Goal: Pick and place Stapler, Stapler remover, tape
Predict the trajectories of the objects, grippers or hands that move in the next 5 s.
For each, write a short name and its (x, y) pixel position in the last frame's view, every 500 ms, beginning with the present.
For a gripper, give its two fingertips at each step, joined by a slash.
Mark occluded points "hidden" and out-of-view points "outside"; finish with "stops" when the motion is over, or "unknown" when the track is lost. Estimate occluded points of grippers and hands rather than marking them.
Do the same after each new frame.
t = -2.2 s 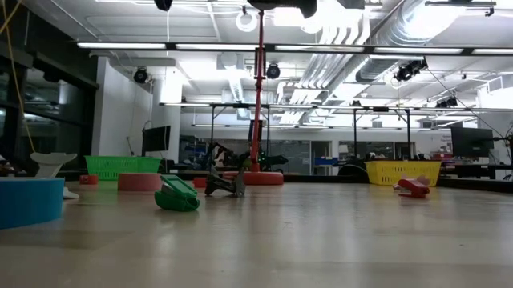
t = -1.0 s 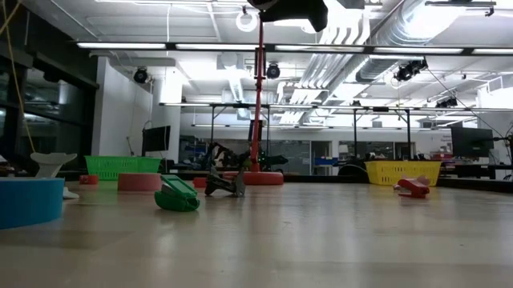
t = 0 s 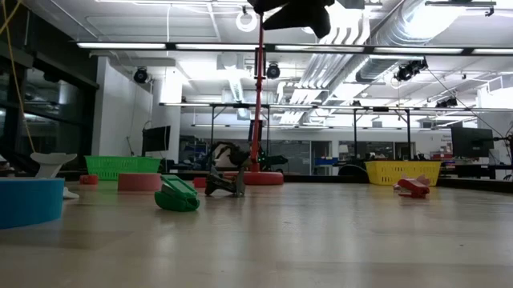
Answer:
blue tape roll: (11, 203) (11, 203) (11, 203) (11, 203) (11, 203) (11, 203) (11, 203) (11, 203) (16, 203) (22, 201) (21, 187)
robot's left gripper: outside outside outside outside outside outside (4, 51)/outside outside outside outside outside
robot's right gripper: (257, 13)/(264, 27) (257, 12)/(263, 27) (256, 12)/(263, 27) (256, 9)/(262, 25) (257, 10)/(263, 26) (259, 14)/(265, 30) (263, 20)/(268, 35) (264, 22)/(270, 37) (266, 24)/(271, 38) stops

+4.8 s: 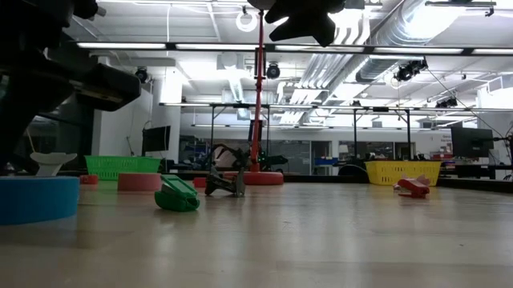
blue tape roll: (26, 200) (14, 168) hidden hidden hidden hidden hidden hidden hidden hidden hidden
robot's right gripper: (268, 23)/(272, 38) (272, 27)/(275, 42) (273, 29)/(275, 43) (272, 28)/(274, 42) (272, 28)/(274, 42) (272, 28)/(274, 42) (273, 29)/(274, 41) (274, 30)/(274, 41) (278, 35)/(277, 45) (277, 39)/(276, 47) (278, 43)/(277, 51)

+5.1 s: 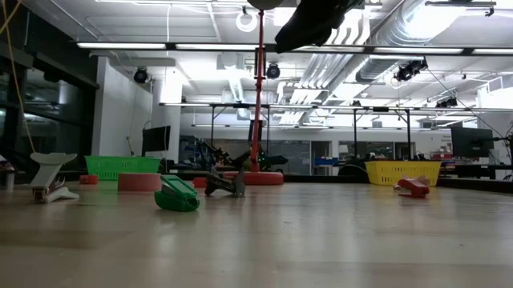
pink tape roll: (139, 182) (139, 182) (139, 182) (139, 182) (139, 182) (138, 182) (133, 181) (122, 171) (96, 130) (44, 90) hidden
robot's left gripper: outside outside outside (122, 101)/(123, 101) (142, 151)/(147, 151) (130, 171)/(134, 170) (128, 181)/(130, 181) (125, 180)/(125, 179) (107, 134)/(106, 133) (70, 94)/(67, 92) outside
robot's right gripper: (278, 43)/(277, 51) (278, 42)/(277, 50) (285, 53)/(285, 61) (300, 80)/(302, 86) (309, 93)/(313, 98) (308, 97)/(314, 102) (303, 95)/(310, 99) stops

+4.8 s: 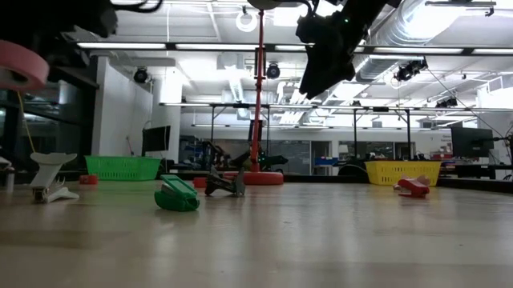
robot's left gripper: (24, 80)/(19, 77) outside outside outside outside outside outside outside outside outside outside
robot's right gripper: (302, 94)/(308, 98) (301, 93)/(307, 98) (298, 91)/(304, 96) (298, 90)/(303, 96) (295, 87)/(300, 94) stops

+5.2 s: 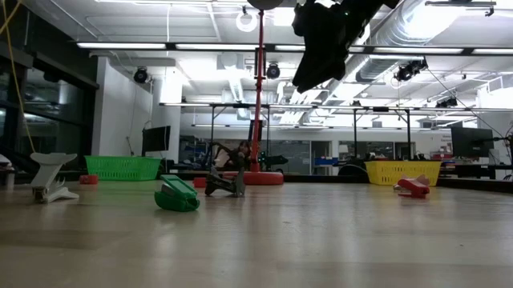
pink staple remover: (412, 183) (412, 183) (412, 183) (412, 183) (412, 183) (412, 183) (418, 184) (423, 185) (426, 184) (412, 173) (395, 159)
robot's left gripper: outside outside (27, 81)/(18, 74) (104, 82)/(100, 80) (123, 91)/(119, 90) (129, 98)/(125, 97) stops
robot's right gripper: (295, 85)/(299, 92) (296, 86)/(299, 92) (341, 112)/(344, 115) (387, 121)/(382, 123) (420, 130)/(402, 133) (428, 160)/(403, 159) (425, 178)/(397, 174) (442, 194)/(413, 189) (439, 194)/(422, 191) (432, 192)/(424, 191) (399, 176)/(396, 174)

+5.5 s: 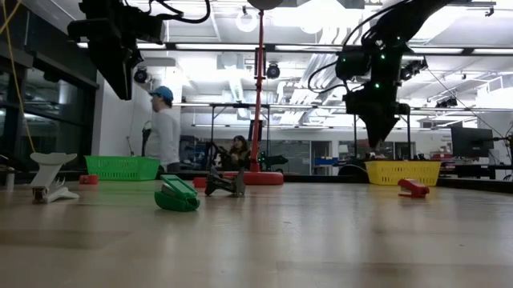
robot's right gripper: (375, 147)/(379, 146) (390, 155)/(397, 155) (385, 158)/(392, 159) (382, 164)/(391, 165) (380, 164)/(394, 165) (370, 141)/(384, 144) (375, 116)/(388, 124) (408, 93)/(419, 106) outside outside outside

